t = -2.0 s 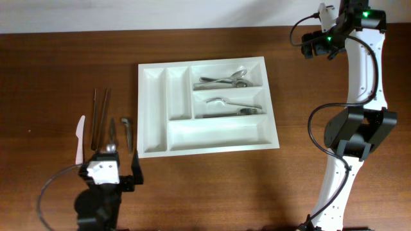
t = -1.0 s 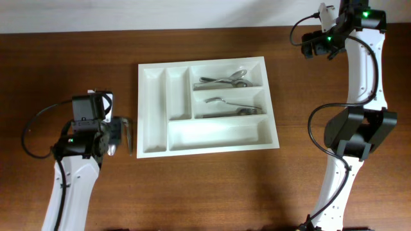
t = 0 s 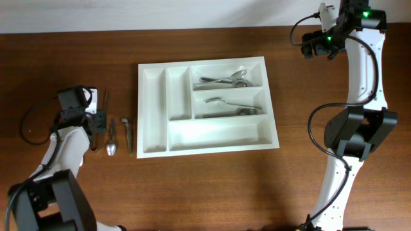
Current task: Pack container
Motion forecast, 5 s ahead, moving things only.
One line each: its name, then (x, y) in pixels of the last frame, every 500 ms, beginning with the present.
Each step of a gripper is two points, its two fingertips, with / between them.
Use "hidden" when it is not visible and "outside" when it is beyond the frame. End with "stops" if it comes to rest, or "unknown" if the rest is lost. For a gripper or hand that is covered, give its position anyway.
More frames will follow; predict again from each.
metal tongs: (100, 119) (99, 120) (98, 120) (92, 109) (108, 95) (129, 93) (141, 99) (153, 105) (157, 108) stops
robot's left gripper: (86, 118)/(94, 118) (93, 120)/(100, 120) (98, 123)/(99, 123) (96, 116)/(96, 116) (110, 83)/(110, 83) (148, 90)/(148, 90) (152, 102)/(164, 100) (127, 88)/(150, 84) (87, 113)/(112, 107) (99, 139)/(121, 133) (104, 143)/(121, 138)

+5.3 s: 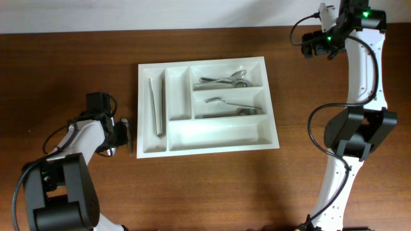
small metal teaspoon: (111, 138) (112, 135) hidden hidden (177, 98) (182, 96) (182, 101) stops
small metal teaspoon: (128, 135) (128, 135) (128, 135) (128, 135) (128, 135) (128, 135) (128, 135) (128, 135) (128, 135) (128, 135) (120, 121)
robot's left gripper: (107, 143)/(120, 139) (110, 141)/(110, 141) (110, 95)/(110, 95) (162, 88)/(162, 88) (183, 97)/(183, 97) (185, 91)/(186, 91) (147, 107)/(176, 106) (109, 122)/(138, 116) (116, 131)/(127, 129) (124, 135)/(134, 132) (124, 134)/(124, 134)

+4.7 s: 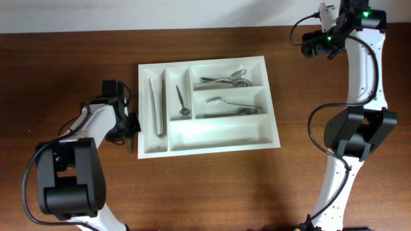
small metal teaspoon: (128, 135) (115, 112) hidden hidden (176, 96) (179, 98) stops
robot's left gripper: (127, 134)/(131, 133) (123, 116)/(123, 116) (155, 86)/(155, 86) (175, 86)/(175, 86) (173, 82)/(181, 81) (112, 105)/(130, 103) (78, 134)/(97, 130) (59, 146)/(80, 141) (69, 154)/(86, 150) (71, 152)/(87, 149) (82, 149)/(85, 149)

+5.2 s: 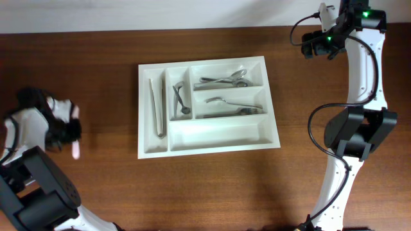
white plastic knife: (76, 132) (142, 119) (215, 112) (217, 125) (217, 130) stops
robot's left gripper: (74, 136)/(77, 136) (131, 87)/(133, 88) (209, 113)/(210, 116) (207, 113)/(214, 135) (135, 65)/(164, 73) (80, 74)/(111, 65) stops
robot's right gripper: (303, 51)/(331, 45) (303, 51)/(331, 45) (303, 51)/(331, 45) (302, 51)/(331, 45) (302, 51)/(331, 45) (303, 51)/(331, 45) (304, 34)/(336, 25) (386, 112)/outside (353, 160)/outside (290, 136)/(331, 127) (286, 138)/(321, 135)

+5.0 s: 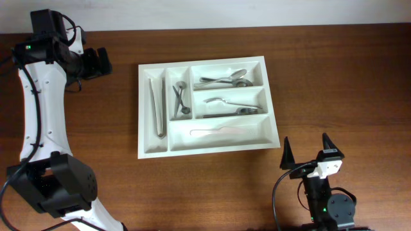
robot's left gripper: (80, 75)/(111, 65) (80, 75)/(111, 65) (80, 75)/(111, 65) (73, 53)/(116, 50) outside/(70, 190) (60, 162)/(110, 159) (89, 143)/(128, 141) (98, 147)/(134, 145) stops

